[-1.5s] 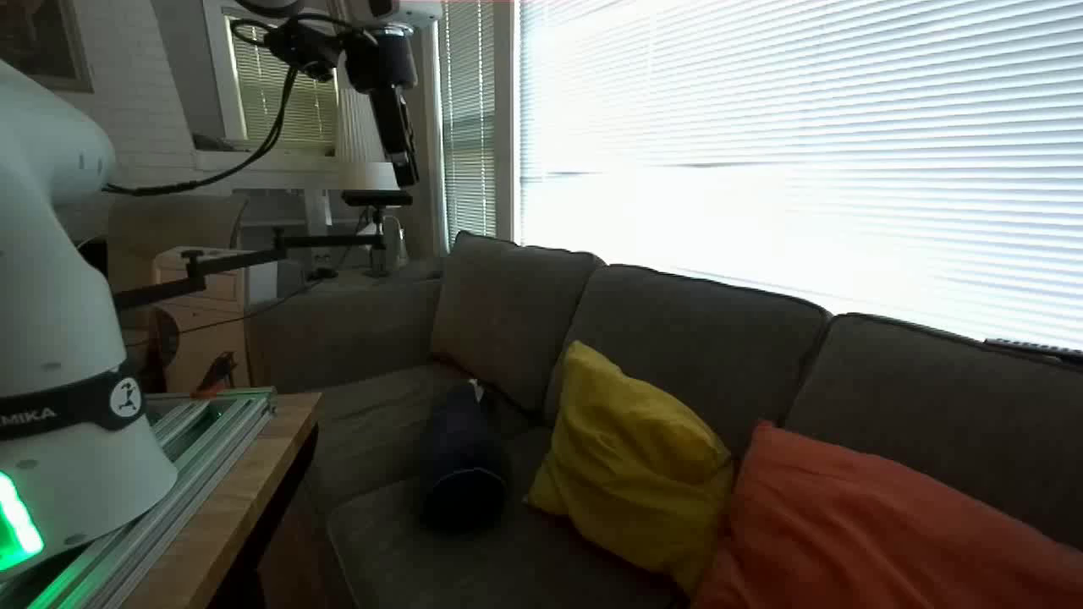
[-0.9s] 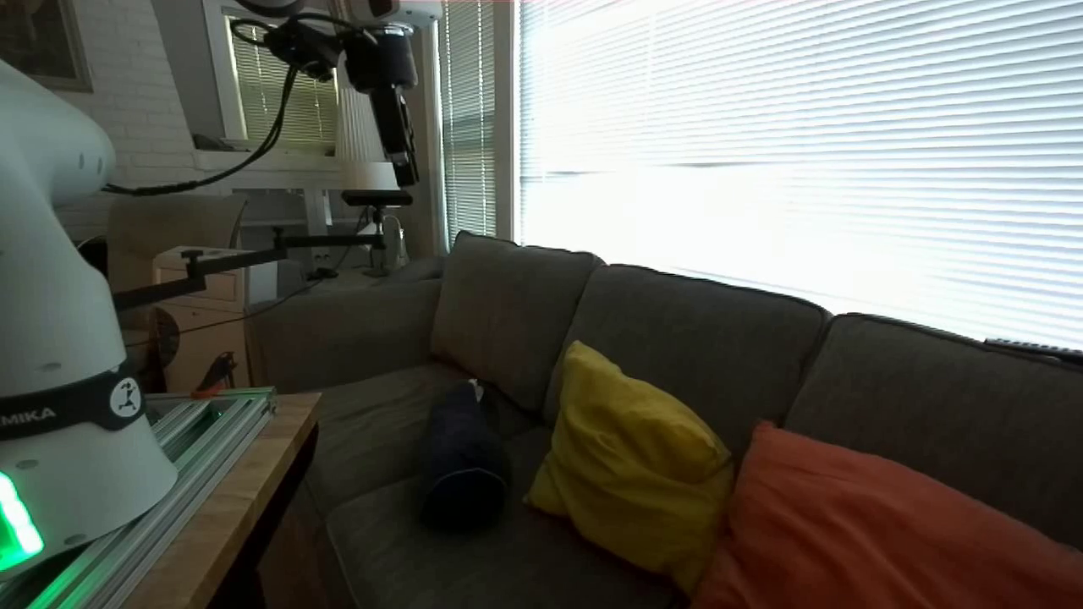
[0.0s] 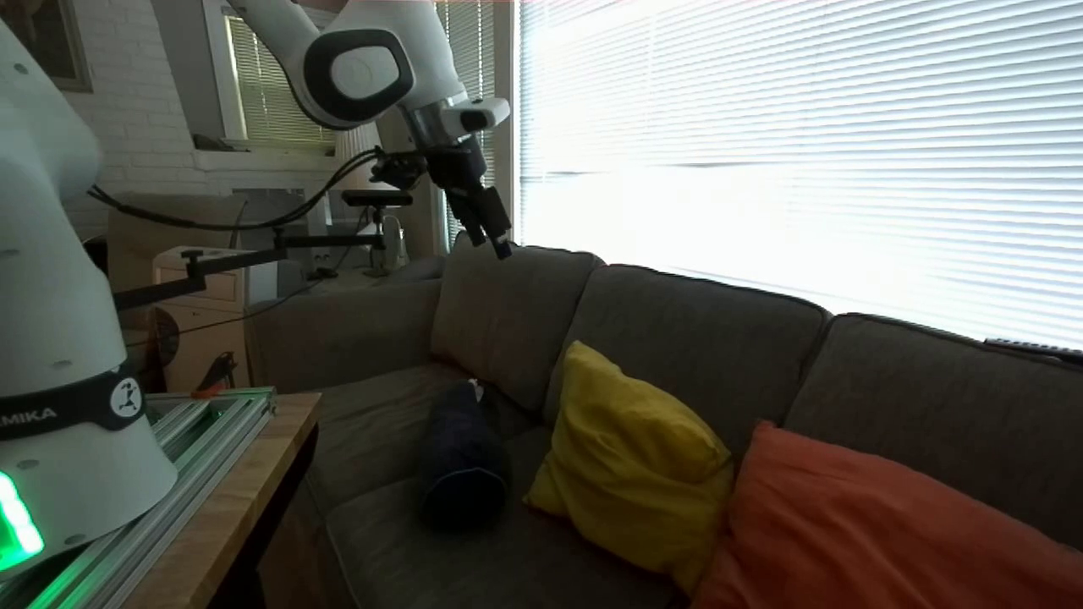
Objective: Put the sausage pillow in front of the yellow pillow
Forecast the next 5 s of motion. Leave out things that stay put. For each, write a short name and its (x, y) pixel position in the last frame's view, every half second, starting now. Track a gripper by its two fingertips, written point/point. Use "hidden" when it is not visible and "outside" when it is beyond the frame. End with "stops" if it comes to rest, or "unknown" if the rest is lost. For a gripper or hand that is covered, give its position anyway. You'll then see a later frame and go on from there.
gripper: (507, 254)/(483, 243) (485, 283)/(456, 272) (484, 287)/(454, 276) (492, 299)/(454, 294) (520, 316)/(481, 314) (520, 316)/(481, 314) (520, 316)/(481, 314) (520, 316)/(481, 314) (516, 306)/(477, 308) (510, 292)/(472, 300) (509, 309)/(471, 319)

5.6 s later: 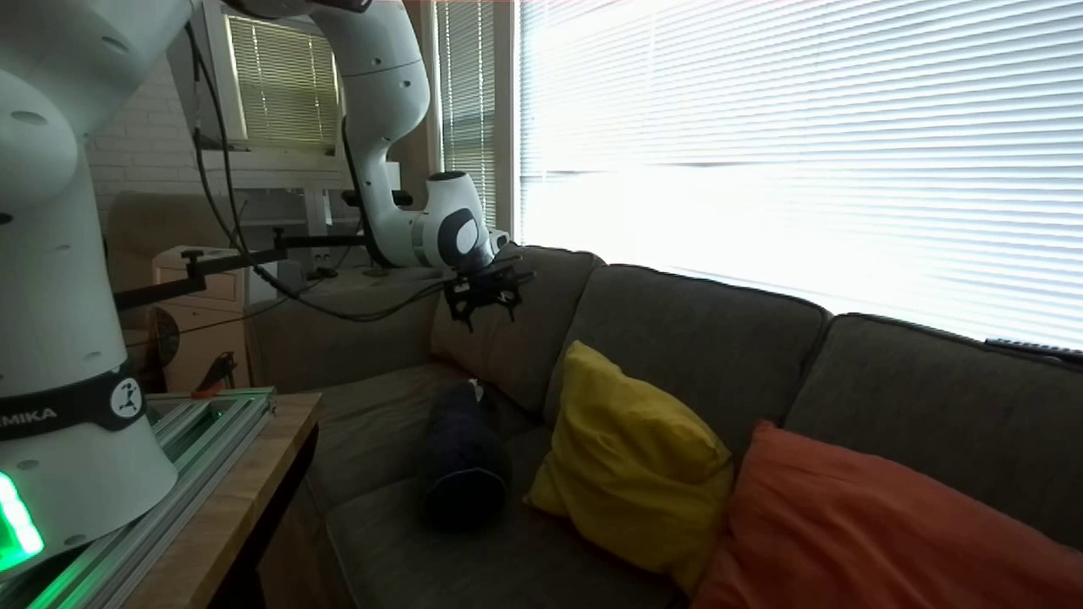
gripper: (511, 319)/(473, 329) (519, 312)/(482, 323) (529, 311)/(491, 323) (506, 302)/(470, 311) (493, 306)/(458, 314) (483, 318)/(448, 325) (496, 314)/(461, 322) (510, 306)/(476, 316) (492, 318)/(458, 326) (475, 334)/(442, 341) (464, 352)/(431, 357)

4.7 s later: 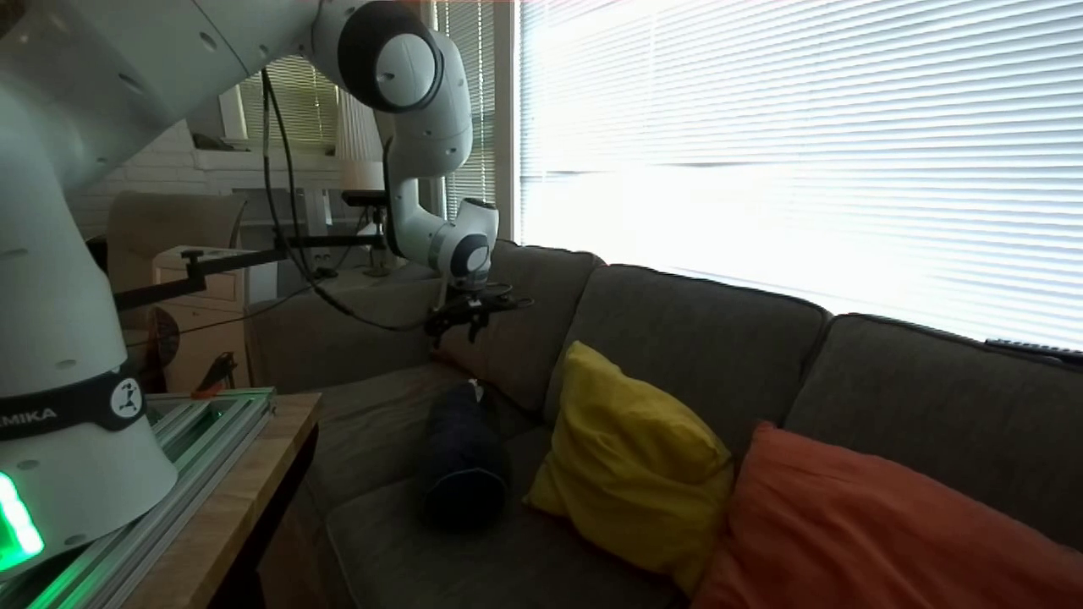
dark blue sausage pillow: (464, 457) (464, 457) (464, 457) (464, 457) (464, 457) (464, 457) (464, 457) (465, 458) (472, 456) (470, 435) (455, 419)
gripper: (471, 341)/(438, 347) (461, 356)/(428, 360) (456, 363)/(422, 365) (459, 363)/(425, 365) (462, 383)/(427, 384) (486, 400)/(449, 400) (492, 416)/(457, 416) (483, 428)/(462, 427) (477, 419)/(475, 418) (471, 389)/(469, 389) (458, 377)/(456, 376)

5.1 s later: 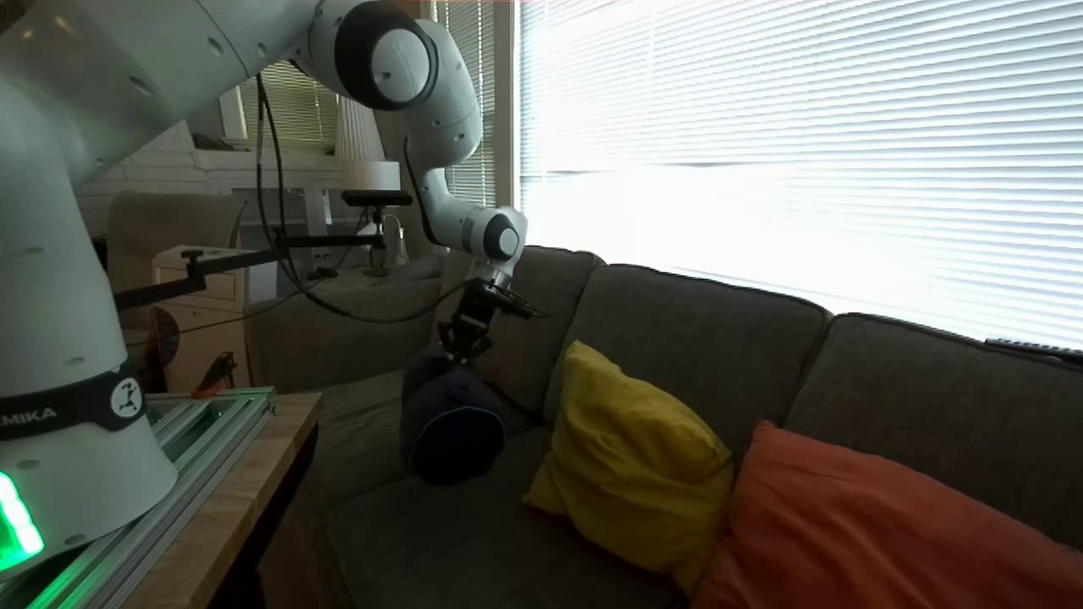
dark blue sausage pillow: (450, 418) (411, 423) (389, 453) (397, 465) (386, 473) (386, 478) (411, 493) (444, 510) (480, 520) (529, 531) (550, 538)
gripper: (454, 374)/(452, 373) (427, 368)/(424, 367) (421, 397)/(418, 396) (425, 411)/(423, 410) (409, 420)/(408, 419) (409, 423)/(408, 422) (430, 448)/(429, 446) (455, 470)/(455, 468) (476, 481)/(477, 479) (522, 497)/(524, 494) (536, 496)/(538, 493)

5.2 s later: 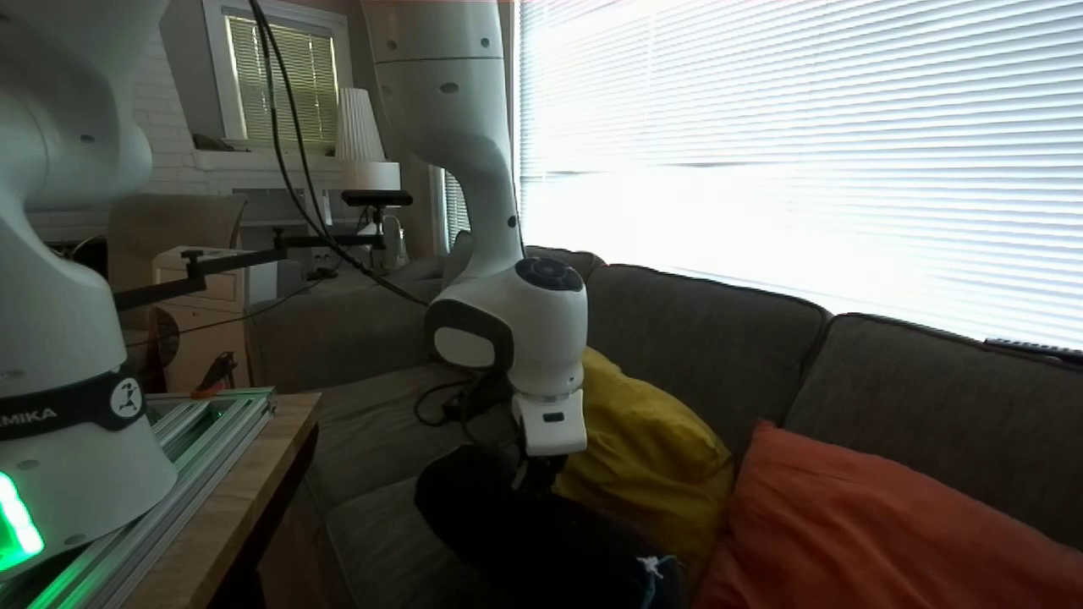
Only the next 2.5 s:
dark blue sausage pillow: (552, 540) (581, 542) (590, 544) (584, 546) stops
gripper: (540, 503)/(542, 500) (581, 510)/(583, 508) (588, 510)/(590, 508) (585, 511)/(601, 494) (536, 478)/(569, 449) (519, 444)/(545, 412)

